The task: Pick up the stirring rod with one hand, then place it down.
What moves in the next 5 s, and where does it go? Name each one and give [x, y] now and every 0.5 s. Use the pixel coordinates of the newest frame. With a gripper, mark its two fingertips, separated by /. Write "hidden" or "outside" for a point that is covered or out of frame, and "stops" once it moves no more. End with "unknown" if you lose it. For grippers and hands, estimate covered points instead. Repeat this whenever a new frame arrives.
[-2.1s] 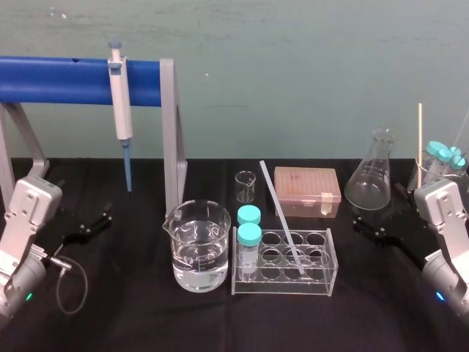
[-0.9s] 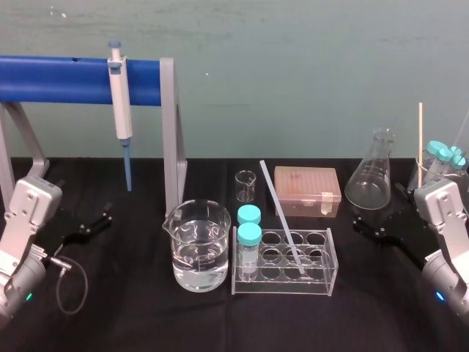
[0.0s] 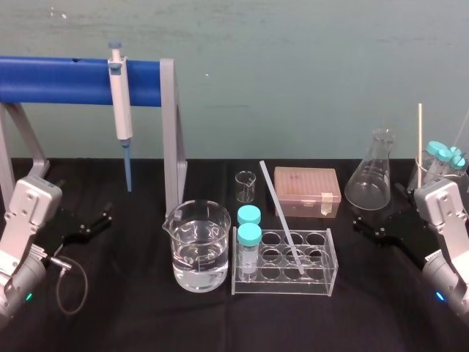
white translucent stirring rod: [282, 217] [282, 217] [282, 217] [282, 217] [282, 217] [282, 217] [282, 217] [283, 210] [285, 202] [292, 187] [308, 158]
robot's right gripper: [353, 208]/[393, 188] [331, 185]/[368, 171] [271, 172]/[300, 156] [244, 186]/[273, 170] [244, 190]/[273, 175] [245, 189]/[271, 175] [252, 185]/[265, 178] [259, 183]/[262, 182] [258, 172]/[261, 170] [273, 155]/[276, 153] [295, 109]/[298, 108]

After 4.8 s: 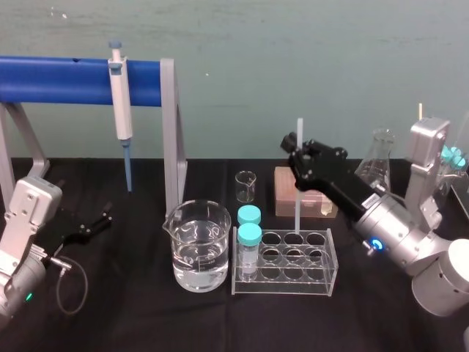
white translucent stirring rod: [298, 176] [322, 130] [325, 133] [325, 136] [323, 138] [322, 137] [321, 136] [321, 136] [321, 137] [321, 139] [320, 141]
robot's right gripper: [282, 138]/[286, 136] [307, 91]/[311, 89] [311, 93]/[314, 92] [310, 96]/[314, 94] [308, 98]/[312, 96] [308, 97]/[311, 95] [306, 97]/[309, 95] [306, 98]/[309, 96] stops

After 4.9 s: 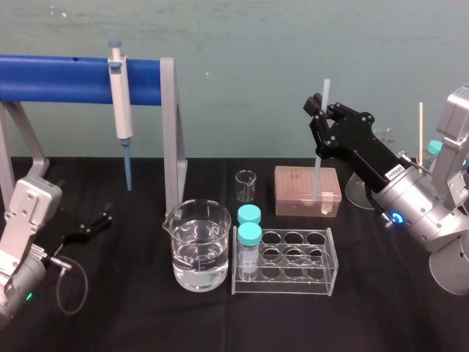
white translucent stirring rod: [321, 140] [316, 145] [307, 168] [300, 183] [297, 191] [296, 203] [294, 212] [294, 214] [282, 213] [281, 217] [281, 217]
robot's right gripper: [306, 101]/[309, 99] [304, 104]/[307, 103] [291, 135]/[293, 133] [283, 149]/[285, 147] [281, 157]/[284, 155] [280, 169]/[283, 167] [278, 179]/[281, 177] [278, 180]/[280, 179] [271, 182]/[282, 174] [265, 186]/[288, 169] [274, 170]/[305, 154]

